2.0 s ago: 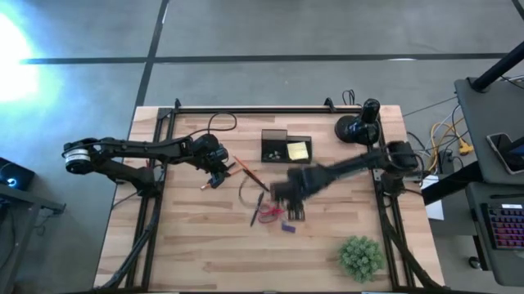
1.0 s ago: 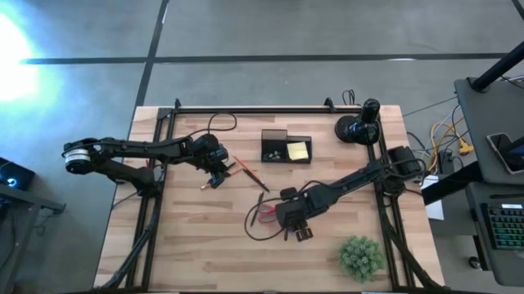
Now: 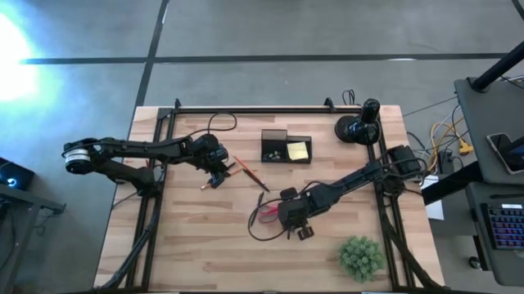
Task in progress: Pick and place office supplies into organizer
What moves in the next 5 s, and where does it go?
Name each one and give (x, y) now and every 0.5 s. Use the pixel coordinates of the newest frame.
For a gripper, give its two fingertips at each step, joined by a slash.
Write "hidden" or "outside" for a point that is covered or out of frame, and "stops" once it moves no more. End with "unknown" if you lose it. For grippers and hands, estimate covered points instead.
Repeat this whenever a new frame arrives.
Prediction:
robot's right gripper: (288, 221)/(286, 215) (287, 219)/(286, 216) (280, 201)/(280, 198) (275, 156)/(277, 154) (268, 157)/(273, 150) (286, 214)/(288, 206) (282, 224)/(286, 217) (282, 227)/(286, 221) (283, 228)/(284, 226) (281, 182)/(283, 180) (275, 158)/(277, 157)

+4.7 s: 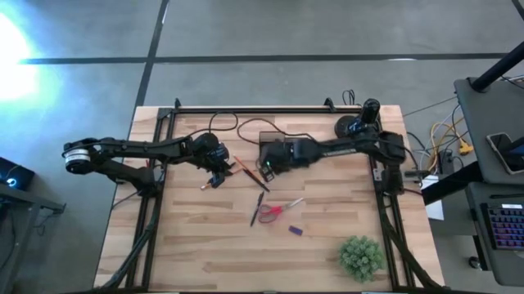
robot's right gripper: (275, 165)/(277, 164) (274, 157)/(277, 155) (274, 160)/(281, 154) (274, 161)/(282, 156) (276, 157)/(284, 153) (279, 166)/(282, 156) (276, 158)/(279, 148) (281, 149)/(284, 140) (280, 148)/(282, 139) (276, 150)/(277, 140) (278, 134)/(279, 124)

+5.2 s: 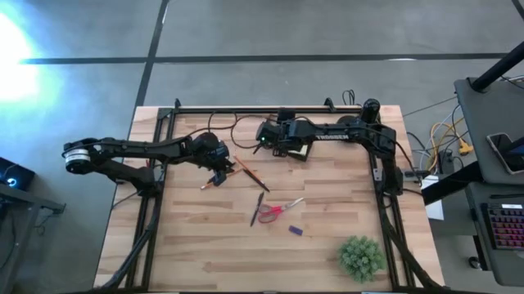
purple eraser: (296, 230) (296, 230) (296, 230) (296, 230) (296, 230) hidden hidden hidden hidden hidden (278, 183)
robot's right gripper: (279, 133)/(281, 124) (277, 131)/(282, 122) (278, 139)/(282, 130) (282, 123)/(286, 114) (280, 131)/(286, 123) (290, 212)/(298, 205) (292, 236)/(296, 226) (294, 233)/(298, 224) (296, 234)/(298, 226) (291, 219)/(292, 218) (279, 149)/(279, 148)

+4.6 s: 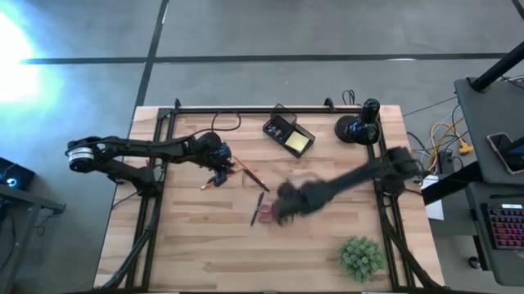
robot's left gripper: (233, 165)/(234, 171) (232, 165)/(233, 170) (232, 164)/(233, 170) (230, 166)/(232, 171) (230, 166)/(231, 172) (230, 166)/(231, 172) (230, 166)/(232, 171) (231, 165)/(232, 170) (231, 165)/(232, 170) (229, 166)/(230, 171) (215, 170)/(217, 175)
robot's right gripper: (287, 205)/(288, 204) (280, 149)/(280, 149) (271, 178)/(278, 176) (270, 180)/(278, 177) (275, 185)/(283, 183) (275, 184)/(278, 183) (275, 147)/(277, 146) (283, 130)/(284, 129) (279, 132)/(280, 130) (264, 169)/(266, 162) (254, 182)/(257, 176)

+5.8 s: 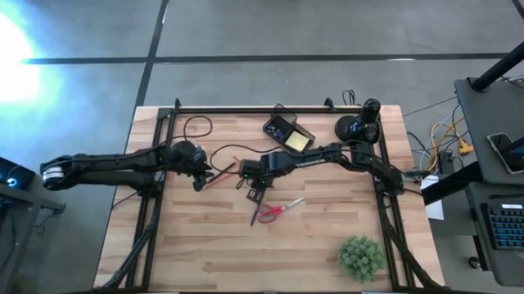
black pen: hidden hidden hidden (259, 169) (264, 141) (270, 113) (277, 104) (280, 109) (279, 117) stops
robot's left gripper: (212, 169)/(214, 174) (215, 168)/(217, 173) (216, 169)/(218, 174) (216, 168)/(218, 173) (217, 168)/(219, 173) (218, 163)/(220, 168) stops
robot's right gripper: (256, 185)/(258, 182) (256, 182)/(258, 177) (259, 184)/(260, 178) (260, 185)/(260, 184) (251, 179)/(251, 178) (265, 126)/(265, 126) (281, 103)/(282, 103) (283, 113)/(285, 112) (277, 137)/(284, 131) (266, 177)/(269, 169) (254, 156)/(258, 153)

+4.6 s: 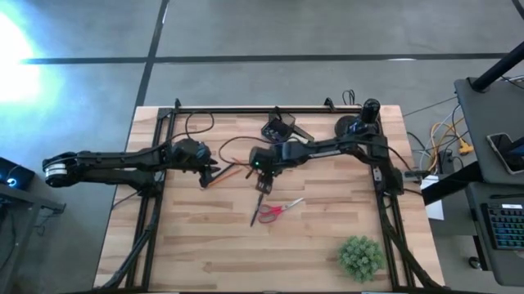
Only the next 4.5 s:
robot's left gripper: (218, 163)/(220, 168) (222, 163)/(224, 166) (235, 158)/(236, 158) (229, 151)/(229, 151) (233, 154)/(233, 154) stops
robot's right gripper: (261, 178)/(264, 170) (258, 152)/(260, 150) (283, 138)/(283, 137) (291, 138)/(291, 138) (290, 138)/(290, 138) (290, 138)/(290, 138) (290, 138)/(290, 138) (289, 143)/(289, 143) (276, 166)/(279, 161) (274, 175)/(278, 167)

